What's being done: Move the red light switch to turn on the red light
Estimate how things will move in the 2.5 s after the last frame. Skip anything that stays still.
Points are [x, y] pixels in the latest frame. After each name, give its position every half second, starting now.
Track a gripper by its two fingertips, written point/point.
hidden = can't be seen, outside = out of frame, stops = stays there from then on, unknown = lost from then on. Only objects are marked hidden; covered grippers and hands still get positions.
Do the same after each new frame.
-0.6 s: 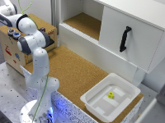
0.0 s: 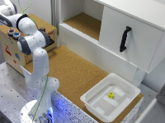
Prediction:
gripper: [11, 26]/[10, 26] [11, 27]/[11, 27] [12, 22]/[12, 22] [19, 18]/[13, 19] [29, 19]/[20, 20] [36, 22]/[27, 22]

